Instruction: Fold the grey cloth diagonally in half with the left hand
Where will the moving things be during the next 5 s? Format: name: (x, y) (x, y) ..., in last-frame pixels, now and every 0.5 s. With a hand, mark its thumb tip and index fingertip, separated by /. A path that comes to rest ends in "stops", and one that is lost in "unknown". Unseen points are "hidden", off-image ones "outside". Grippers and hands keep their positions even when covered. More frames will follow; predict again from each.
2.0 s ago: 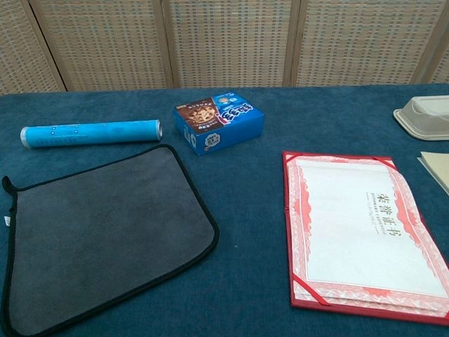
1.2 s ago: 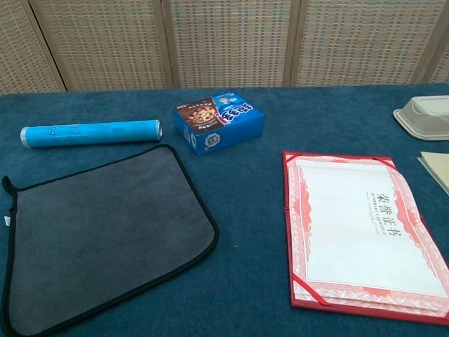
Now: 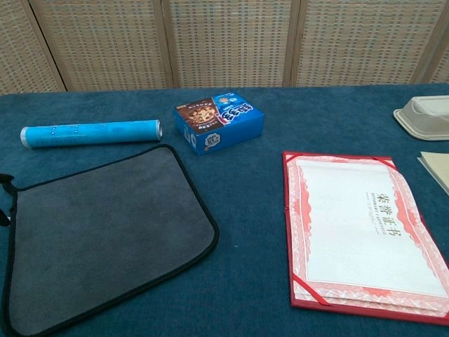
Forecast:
grey cloth with green underside: (102, 234) (102, 234) (102, 234) (102, 234) (102, 234) (102, 234) (102, 233) (103, 232) (105, 230) (109, 224) (116, 215)
five-fingered robot hand: (0, 270)/(8, 225) (0, 322)/(29, 277) (0, 330)/(48, 284) (2, 334)/(59, 286) (4, 335)/(53, 290) (8, 333)/(43, 299) (11, 330)/(31, 307) (15, 321)/(21, 307) (30, 298)/(29, 289) (55, 261)/(52, 253) (84, 219)/(78, 211)

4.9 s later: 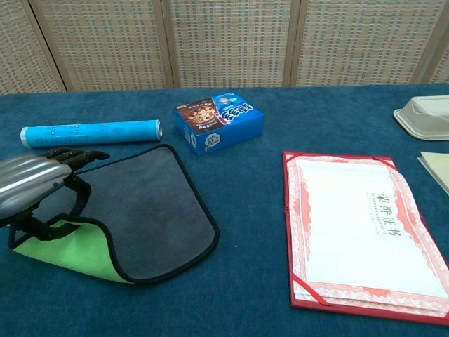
grey cloth with green underside: (114, 217) (121, 209) (125, 202) (129, 197) (131, 194) (133, 192) stops
five-fingered robot hand: (79, 225)/(72, 217) (107, 192)/(100, 186) (122, 179)/(115, 173) (140, 161)/(134, 155) (147, 153)/(141, 149) (154, 156)/(149, 151) (155, 154)/(150, 149) (153, 152)/(149, 147) (150, 156)/(153, 122) (151, 154)/(165, 96) (123, 155)/(146, 81)

